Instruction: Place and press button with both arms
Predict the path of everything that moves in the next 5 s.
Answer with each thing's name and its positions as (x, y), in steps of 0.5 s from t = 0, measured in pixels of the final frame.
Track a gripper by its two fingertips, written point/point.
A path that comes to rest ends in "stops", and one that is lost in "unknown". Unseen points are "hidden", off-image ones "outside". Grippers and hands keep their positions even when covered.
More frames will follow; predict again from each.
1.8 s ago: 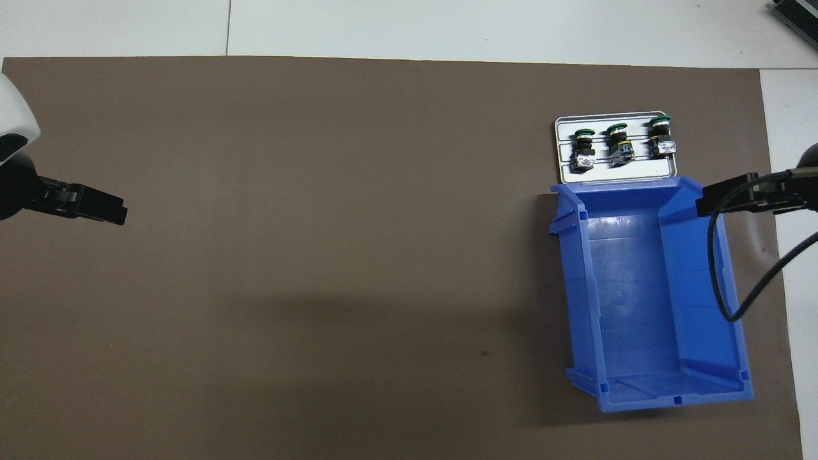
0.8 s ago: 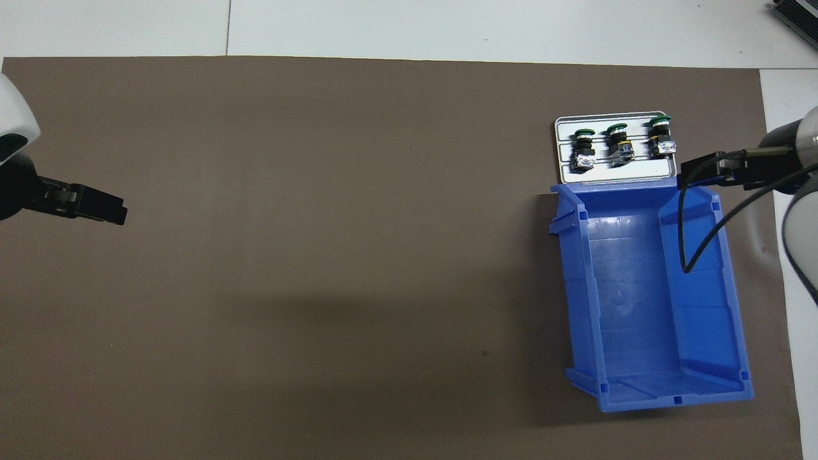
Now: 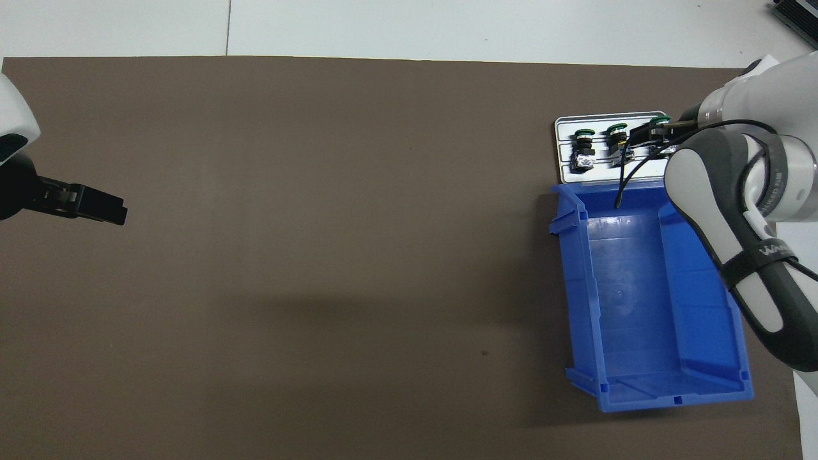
green push button: (620, 144) (620, 144) (620, 144) (620, 144) (620, 144) (600, 138) (566, 128) hidden hidden hidden (413, 226)
robot's right gripper: (681, 142)/(635, 144) (660, 140)/(619, 144) (643, 144)/(608, 149) (633, 148)/(610, 152) (627, 152)/(612, 154) (634, 133)/(618, 136) (605, 135)/(587, 136) (517, 161)/(500, 154) (460, 209)/(448, 196) (417, 235)/(411, 221) (423, 234)/(413, 197)

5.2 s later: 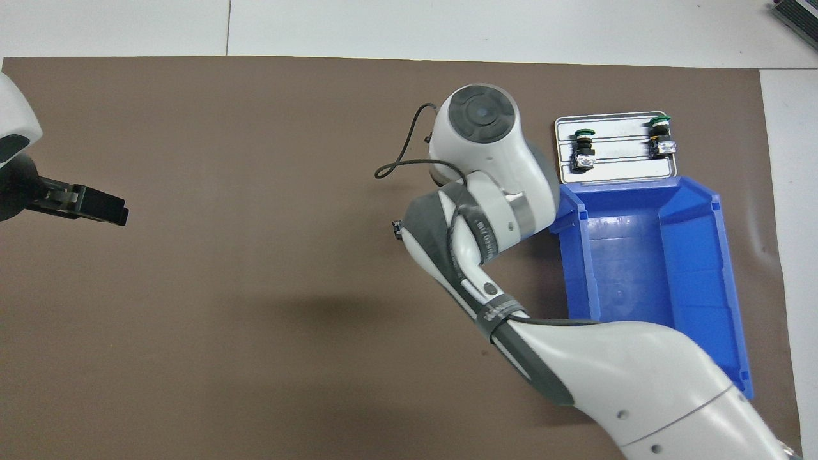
robot's left gripper: (118, 215)/(48, 205) (133, 209)/(67, 186) (224, 233)/(184, 183) (334, 237)/(313, 186) (377, 239)/(360, 193) (410, 237)/(393, 197) (427, 244)/(411, 207) (431, 237)/(417, 205) (421, 223)/(415, 208) (403, 205)/(394, 191) (346, 198)/(336, 185)
robot's right gripper: (449, 211)/(436, 168) (587, 181)/(549, 141) (702, 193)/(645, 168) (706, 245)/(640, 228) (739, 230)/(671, 221) (750, 205)/(681, 198) (795, 189)/(722, 187) (785, 189)/(713, 187) (773, 194)/(703, 193) stops

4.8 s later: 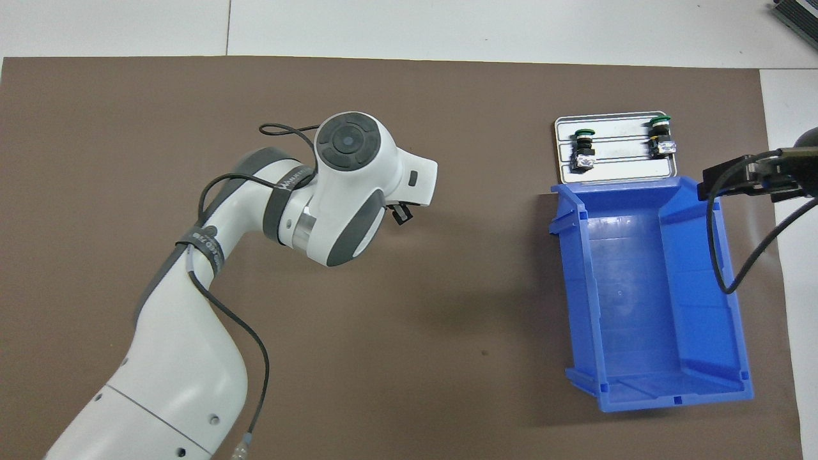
green push button: hidden (300, 195) (294, 205) (287, 214) (284, 225) (301, 242) (304, 252) (304, 256) (306, 260) stops
robot's left gripper: (369, 194)/(359, 181) (307, 200)/(299, 187) (271, 213)/(264, 200) (274, 217)/(267, 203) (298, 232)/(290, 217) (306, 242)/(297, 228) (309, 252)/(301, 238) (309, 255)/(298, 237) (310, 262)/(297, 239) (313, 274)/(301, 251) (292, 279)/(282, 256)

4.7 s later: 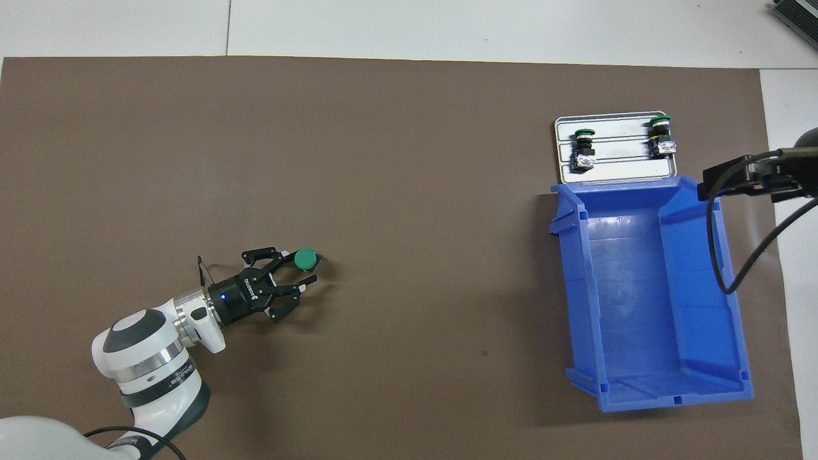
robot's left gripper: (303, 281)/(293, 258) (287, 273)/(277, 251) (253, 260)/(245, 239) (230, 255)/(222, 243) (234, 249)/(234, 249) (272, 244)/(272, 244) (290, 247)/(290, 246) (305, 251)/(304, 251) (306, 254)/(305, 253) (301, 250)/(291, 246) (242, 237)/(190, 227)

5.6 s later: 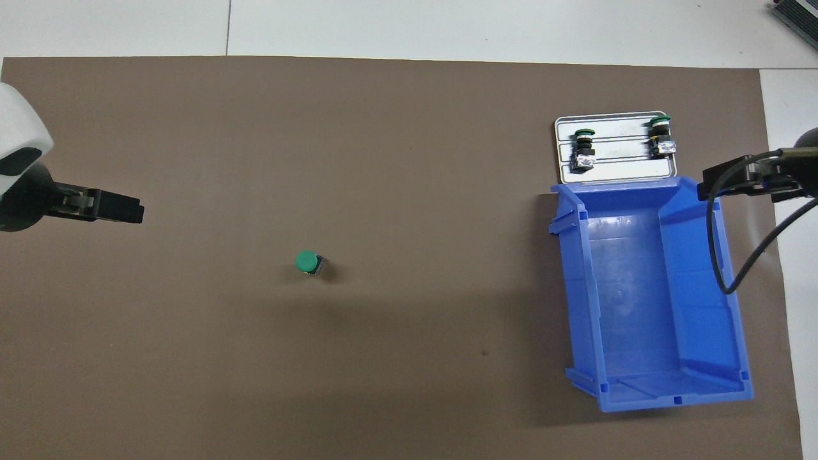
robot's left gripper: (137, 213)/(69, 207) (112, 199)/(40, 193) (122, 227)/(52, 221) (119, 218)/(48, 212) stops
robot's right gripper: (773, 194)/(703, 193) (773, 194)/(703, 193) (775, 201)/(704, 200) (726, 200)/(656, 201) (533, 219)/(467, 215) (379, 224)/(325, 216) (336, 252)/(290, 241) (333, 268)/(292, 256) (330, 274)/(299, 263) (326, 275)/(295, 266) (322, 271)/(300, 264)

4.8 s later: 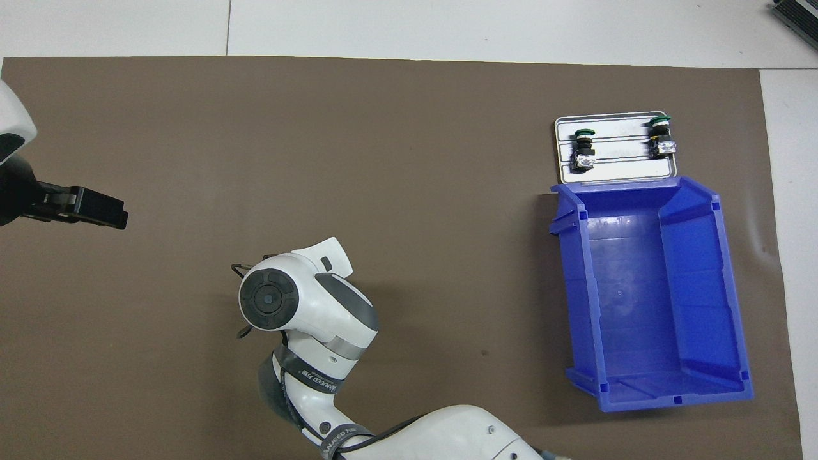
green push button: hidden hidden (314, 253) (325, 240) hidden hidden (612, 178) (623, 192) (636, 210) (632, 221) (620, 224)
robot's right gripper: (325, 273)/(299, 265) (318, 270)/(302, 264) (319, 269)/(303, 263) (335, 254)/(319, 248) (386, 214)/(370, 208) (484, 173)/(465, 166) (579, 199)/(559, 193) (633, 223)/(613, 218) (635, 234)/(618, 229) (616, 234)/(600, 229) (616, 238)/(594, 231)

